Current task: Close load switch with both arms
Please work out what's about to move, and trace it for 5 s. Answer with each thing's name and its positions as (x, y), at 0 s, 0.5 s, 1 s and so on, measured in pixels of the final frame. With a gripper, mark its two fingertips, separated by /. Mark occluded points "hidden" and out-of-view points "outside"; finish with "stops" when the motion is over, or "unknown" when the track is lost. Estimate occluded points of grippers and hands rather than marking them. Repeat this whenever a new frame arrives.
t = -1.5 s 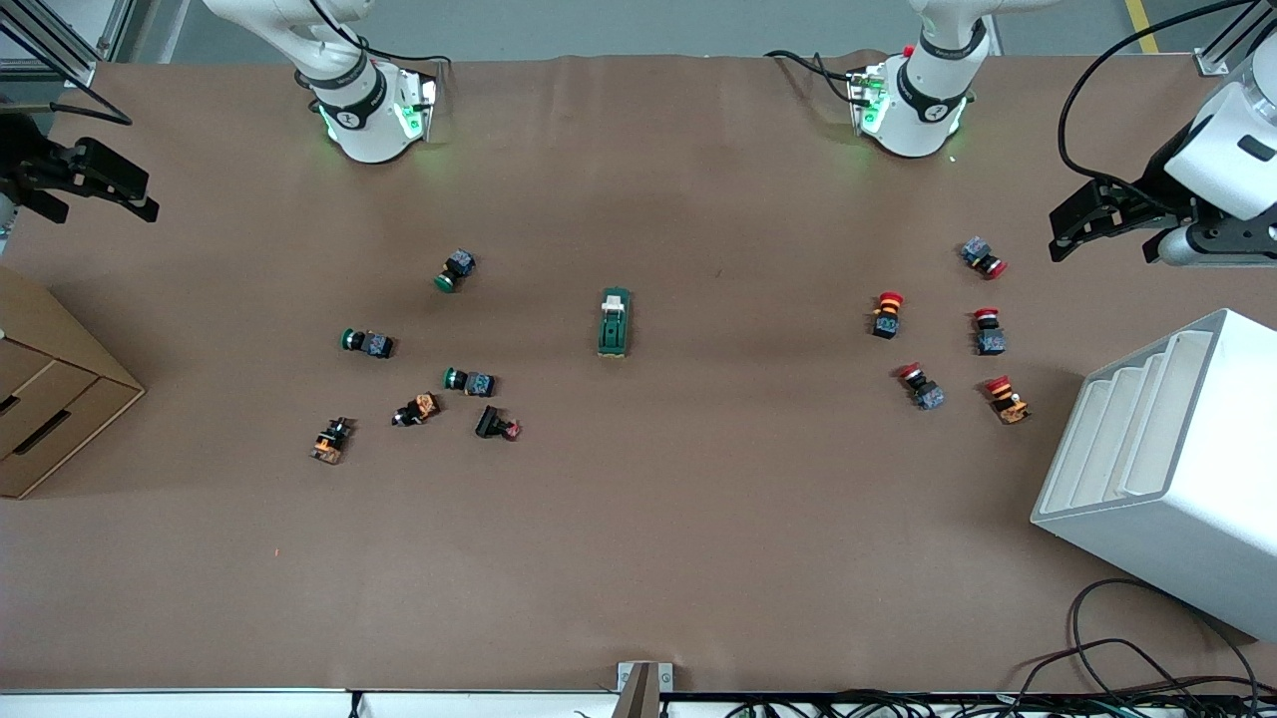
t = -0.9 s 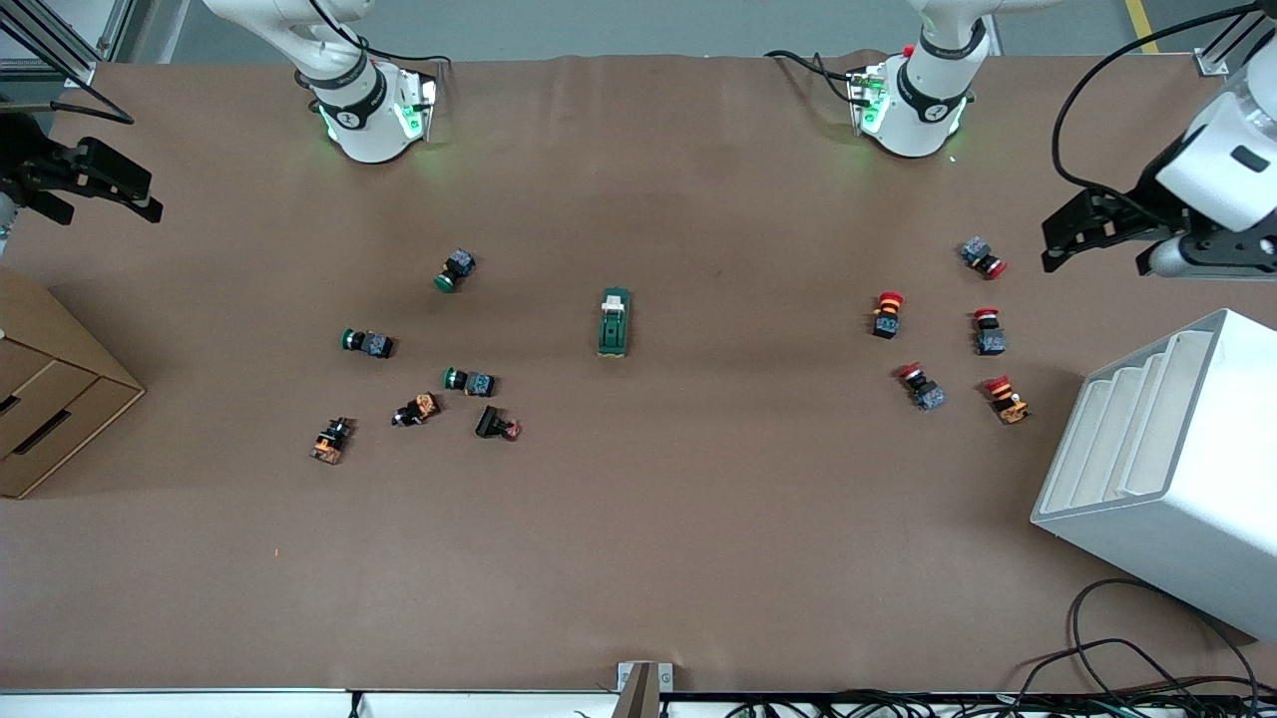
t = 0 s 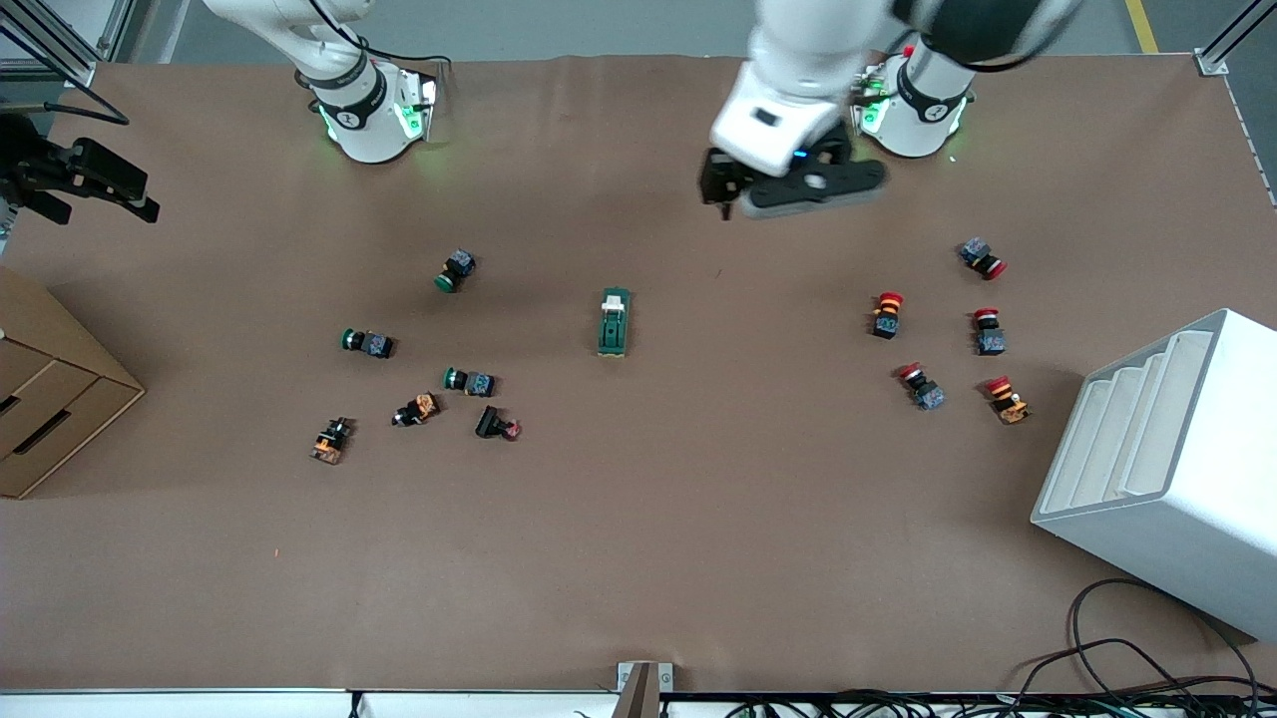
robot's left gripper: (725, 214)/(800, 201) (599, 213)/(657, 185) (579, 220)/(626, 197) (588, 246)/(634, 232) (596, 268)/(643, 264) (601, 307)/(649, 308) (595, 309)/(643, 309) (590, 310)/(638, 310) (589, 306)/(637, 306) stops
robot's right gripper: (72, 217)/(154, 215) (73, 216)/(155, 214) (76, 217)/(158, 215) (115, 221)/(195, 224) (209, 248)/(284, 260) (343, 285)/(407, 310) (440, 311)/(493, 346) (494, 321)/(541, 358) (545, 312)/(584, 349) (578, 307)/(614, 341) (595, 293)/(629, 325)

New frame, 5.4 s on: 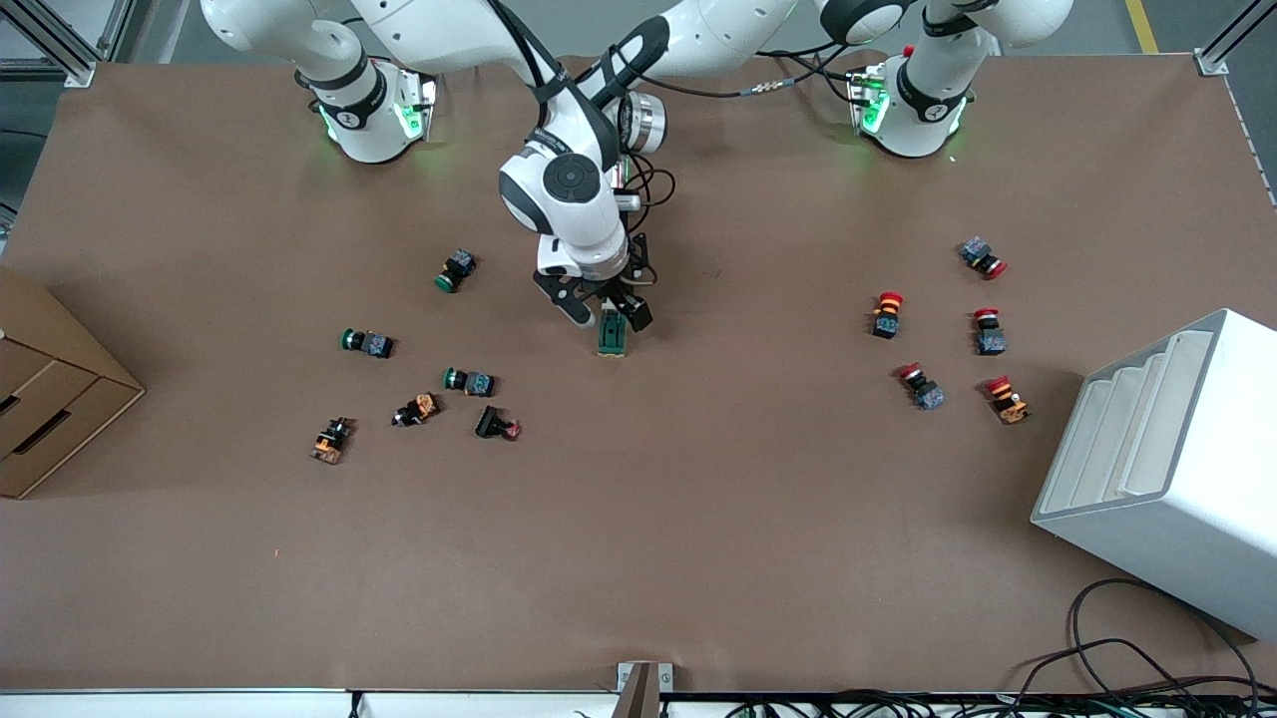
robot's right gripper: (604, 296)/(638, 327) (608, 295)/(642, 325) (610, 299)/(643, 328) (611, 299)/(644, 329) (610, 313)/(642, 345) (607, 323)/(639, 356) (600, 333)/(632, 366) (601, 340)/(634, 373) (605, 345)/(638, 378) (608, 351)/(640, 384) (575, 376)/(612, 411)

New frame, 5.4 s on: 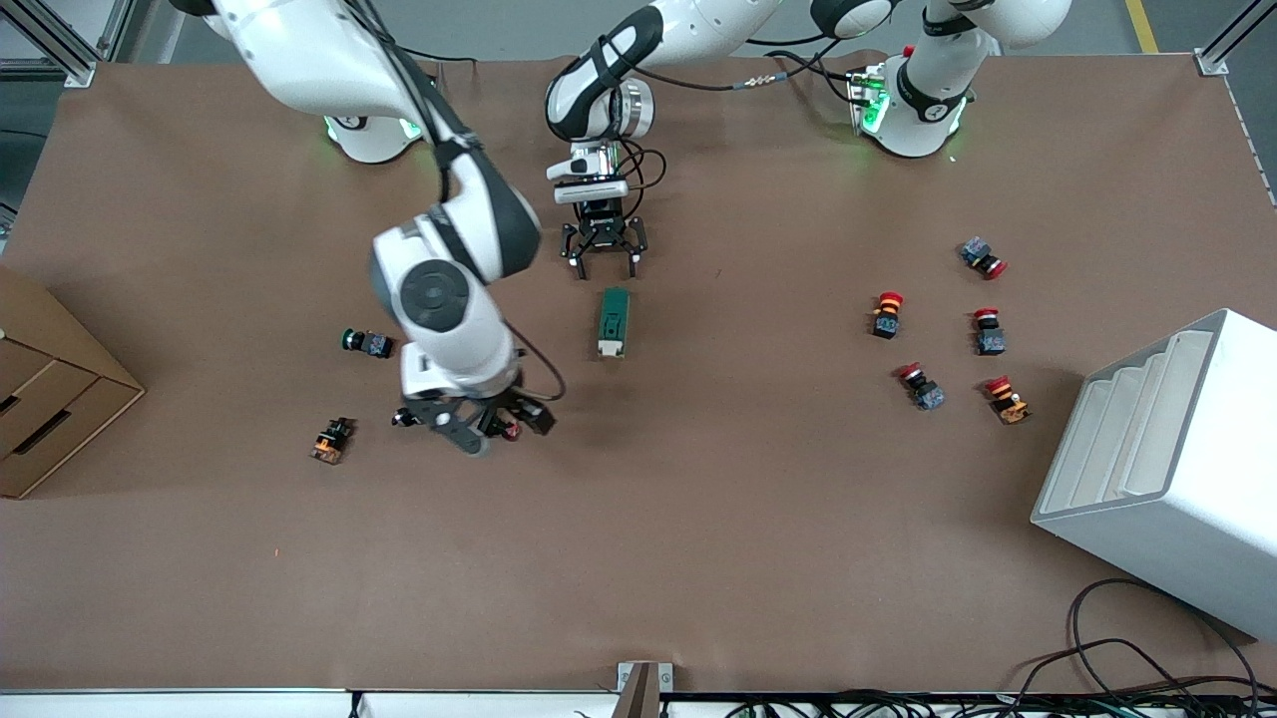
robot's left gripper: (584, 282)/(631, 278) (589, 297)/(636, 283) (583, 315)/(633, 299) (609, 351)/(667, 334) (688, 376)/(759, 361) (802, 397)/(883, 388) (911, 368)/(997, 358) (995, 336)/(1088, 330) (1014, 324)/(1109, 316) (1040, 302)/(1134, 297) (1109, 254)/(1204, 255)
robot's right gripper: (491, 394)/(538, 426) (360, 385)/(419, 408) (240, 366)/(308, 379) (135, 341)/(209, 343) (83, 325)/(161, 326) (86, 324)/(163, 326) (87, 325)/(164, 327) (102, 327)/(179, 326) (88, 308)/(169, 306) (66, 274)/(151, 272) (70, 249)/(155, 246)

